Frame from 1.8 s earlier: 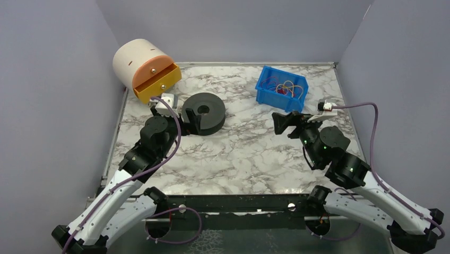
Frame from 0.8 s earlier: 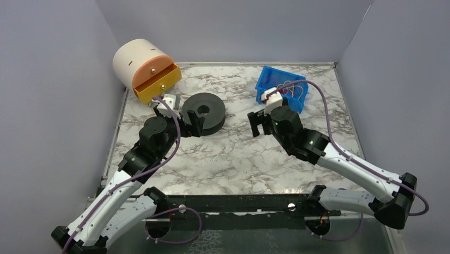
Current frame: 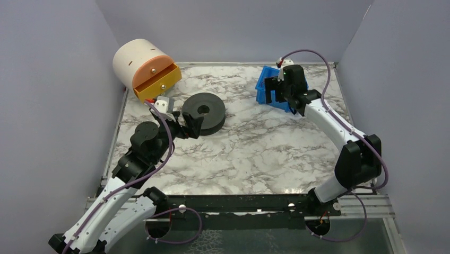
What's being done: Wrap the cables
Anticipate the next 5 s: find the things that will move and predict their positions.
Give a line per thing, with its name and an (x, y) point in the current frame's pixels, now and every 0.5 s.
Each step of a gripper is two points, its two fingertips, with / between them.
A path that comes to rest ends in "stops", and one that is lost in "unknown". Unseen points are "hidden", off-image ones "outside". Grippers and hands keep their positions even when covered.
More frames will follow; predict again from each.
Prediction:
blue plastic bin: (281, 88) (281, 89) (281, 90) (280, 96) (278, 103) (274, 101) (272, 98) stops
yellow cable: (288, 90) (288, 91) (288, 92) (286, 98) (282, 107) (275, 107) (271, 105) stops
robot's left gripper: (181, 112)/(202, 117) (182, 113)/(203, 118) (182, 113)/(203, 119) (182, 113)/(203, 120) (183, 113)/(204, 120) (184, 114)/(205, 120) (185, 114)/(206, 120) (192, 117)/(213, 122) (204, 107)/(224, 113) (214, 108)/(233, 114) (212, 110)/(226, 118)
robot's right gripper: (266, 96)/(285, 92) (268, 90)/(286, 85) (267, 97)/(281, 93) (267, 98)/(274, 96) (261, 99)/(262, 99) (257, 92)/(259, 92) (253, 86)/(258, 87) (255, 82)/(268, 84) (263, 106)/(278, 107) (268, 117)/(283, 118) (269, 120)/(285, 121)

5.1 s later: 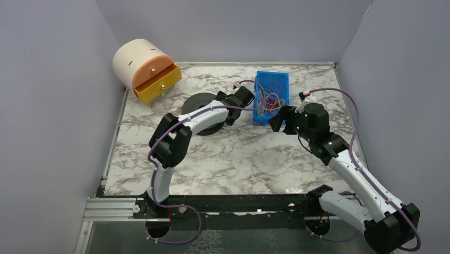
black spool: (203, 113) (203, 113) (201, 111) (203, 112) (211, 118) (218, 129) (226, 135) (229, 134) (230, 132) (231, 129) (232, 126)
robot's left gripper: (211, 111)/(223, 118) (211, 112)/(220, 118) (212, 113)/(215, 115) (215, 104)/(215, 104) (214, 106)/(214, 106) (214, 121)/(214, 121) (222, 125)/(222, 125) (222, 124)/(226, 125) (219, 122)/(228, 125) (218, 122)/(227, 125) (223, 123)/(225, 124)

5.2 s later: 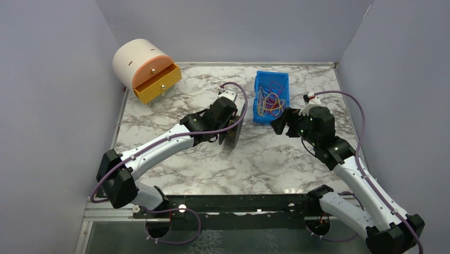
black spool: (232, 125) (232, 125) (232, 125) (232, 125) (233, 124) (233, 121) (234, 119) (234, 116) stops
robot's left gripper: (223, 123)/(225, 124) (223, 123)/(224, 123) (223, 123)/(224, 123) (222, 122)/(224, 123) (221, 122)/(224, 123) (219, 120)/(225, 121) (214, 117)/(224, 120) (220, 107)/(231, 112) (224, 102)/(229, 104) (225, 102)/(229, 104) (219, 99)/(232, 105)
robot's right gripper: (272, 122)/(287, 123) (271, 122)/(286, 123) (271, 123)/(286, 123) (271, 123)/(286, 123) (271, 123)/(285, 123) (269, 123)/(284, 124) (268, 115)/(282, 116) (268, 107)/(283, 109) stops

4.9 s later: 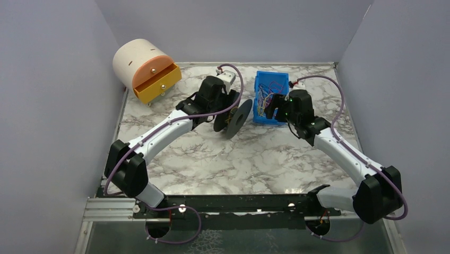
yellow cable: (270, 104) (270, 104) (270, 104) (270, 104) (270, 104) (270, 104) (270, 104) (271, 101) (274, 87) (285, 65) (296, 58)
robot's left gripper: (221, 101)/(232, 106) (208, 99)/(224, 105) (198, 114)/(214, 120) stops
robot's right gripper: (266, 109)/(280, 111) (267, 103)/(280, 105) (265, 99)/(274, 102) (265, 96)/(271, 99) (267, 95)/(272, 98) (268, 96)/(268, 97) (269, 95)/(269, 95) (273, 78)/(273, 78) (282, 54)/(282, 54) (295, 26)/(295, 26) (309, 8)/(309, 8)

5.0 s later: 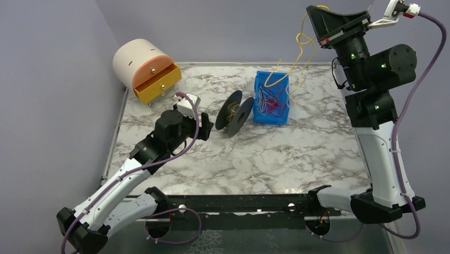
yellow cable: (297, 58) (296, 97) (279, 116) (273, 129) (276, 133) (277, 135) (280, 145) (268, 144) (257, 155) stops
robot's left gripper: (197, 117)/(213, 124) (214, 117)/(224, 132) (234, 124)/(237, 142) (247, 142)/(251, 155) (259, 140)/(262, 150) (265, 142)/(266, 144) (259, 140)/(259, 140) (249, 132)/(249, 132) (243, 137)/(243, 137) (242, 135)/(242, 135) (243, 131)/(243, 131)
robot's right gripper: (310, 9)/(310, 9) (306, 55)/(306, 55) (282, 85)/(282, 85) (280, 98)/(280, 98) (286, 101)/(286, 101) (287, 106)/(287, 106) (294, 112)/(295, 106) (280, 123)/(289, 118) (269, 139)/(281, 139) (264, 143)/(267, 134) (249, 153)/(246, 141)

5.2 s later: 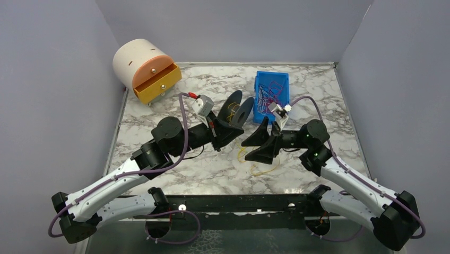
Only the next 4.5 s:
yellow cable: (257, 159) (256, 158) (255, 157) (255, 154) (254, 158) (254, 165) (252, 166) (249, 167) (248, 171) (248, 172)
robot's left gripper: (243, 130)/(243, 130) (240, 127)/(240, 127) (231, 122)/(237, 128) (195, 109)/(210, 118) (213, 130)/(222, 149) (237, 152)/(238, 171) (239, 163)/(238, 170) (237, 166)/(237, 166) (238, 162)/(238, 162) (239, 155)/(239, 155)
robot's right gripper: (246, 157)/(242, 145) (242, 152)/(241, 150) (246, 148)/(246, 148) (248, 146)/(248, 146) (246, 156)/(246, 156) (246, 166)/(246, 166) (246, 168)/(246, 168) (250, 172)/(245, 166) (253, 178)/(248, 165) (249, 170)/(246, 162)

